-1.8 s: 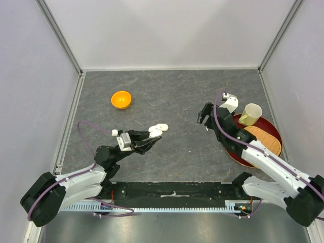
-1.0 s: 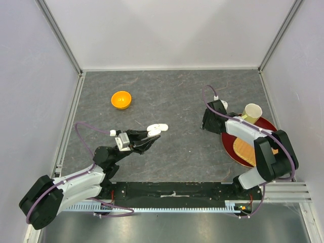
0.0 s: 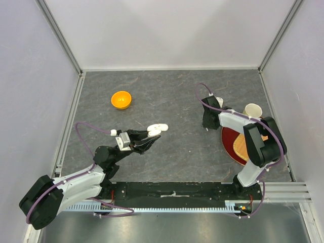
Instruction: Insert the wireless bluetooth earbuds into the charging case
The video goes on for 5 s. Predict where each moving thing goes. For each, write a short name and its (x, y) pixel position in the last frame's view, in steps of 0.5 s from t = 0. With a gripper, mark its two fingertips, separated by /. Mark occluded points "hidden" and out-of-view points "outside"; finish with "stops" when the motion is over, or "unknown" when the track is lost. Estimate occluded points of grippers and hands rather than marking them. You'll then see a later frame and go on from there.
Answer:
white earbud: (207, 129) (206, 130) (202, 139) stops
robot's right gripper: (206, 126)/(211, 127) (206, 127)/(208, 128) (201, 136)/(204, 137) (201, 137)/(206, 138) (199, 136)/(205, 135) (199, 136)/(205, 136) (199, 137)/(204, 136) stops

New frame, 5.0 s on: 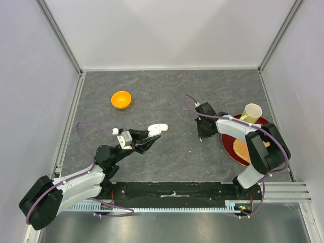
white earbud: (200, 139) (199, 132) (188, 125) (173, 129) (161, 131) (157, 133) (156, 134) (155, 134) stops
robot's right gripper: (201, 137)/(202, 137) (200, 130)/(201, 130) (190, 121)/(191, 121) (173, 125)/(174, 125) (160, 129)/(161, 129) (158, 129)/(159, 129) (157, 130)/(158, 130) stops

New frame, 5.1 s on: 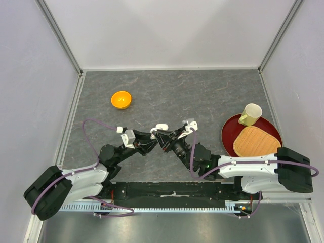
white earbud charging case: (155, 134) (154, 134) (154, 134) (154, 132) (153, 130) (150, 128) (146, 131) (146, 133) (152, 132) (157, 131) (159, 131)
white earbud: (153, 134) (152, 135) (151, 136) (151, 135) hidden (149, 132) (145, 134) (145, 136) (151, 135) (155, 133) hidden
robot's left gripper: (160, 134)/(162, 137) (159, 134)/(161, 138) (158, 135)/(160, 138) (157, 133)/(159, 137) (157, 133)/(159, 137) (153, 125)/(155, 129) (150, 130)/(152, 135) (153, 132)/(155, 137) (159, 131)/(161, 136) (161, 131)/(162, 136) (162, 131)/(164, 135)
robot's right gripper: (154, 131)/(156, 131) (153, 133)/(154, 132) (152, 135)/(153, 134) (143, 137)/(155, 131) (149, 122)/(165, 115) (170, 93)/(187, 95) (175, 103)/(190, 104) (165, 107)/(177, 106) (162, 112)/(172, 109) (161, 120)/(169, 115) (160, 125)/(169, 119)

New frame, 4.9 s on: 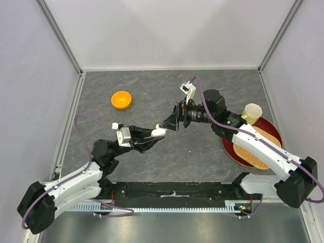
white earbud charging case: (158, 132) (161, 126) (166, 133) (170, 137) (169, 139) (169, 140) (169, 142) stops
robot's left gripper: (162, 131)/(164, 135) (163, 127)/(165, 130) (168, 136)/(171, 137) (171, 141)/(174, 141) (170, 145)/(172, 145) (169, 145)/(172, 145) (169, 145)/(172, 145) (166, 144)/(172, 145) (158, 143)/(167, 144) (140, 132)/(154, 133) (122, 123)/(136, 122)
robot's right gripper: (160, 125)/(168, 119) (174, 109)/(189, 108) (182, 105)/(196, 107) (185, 105)/(199, 107) (186, 105)/(200, 107) (186, 105)/(200, 108) (185, 107)/(199, 110) (186, 108)/(199, 111) (186, 108)/(199, 111) (189, 109)/(203, 111) (194, 109)/(207, 111)

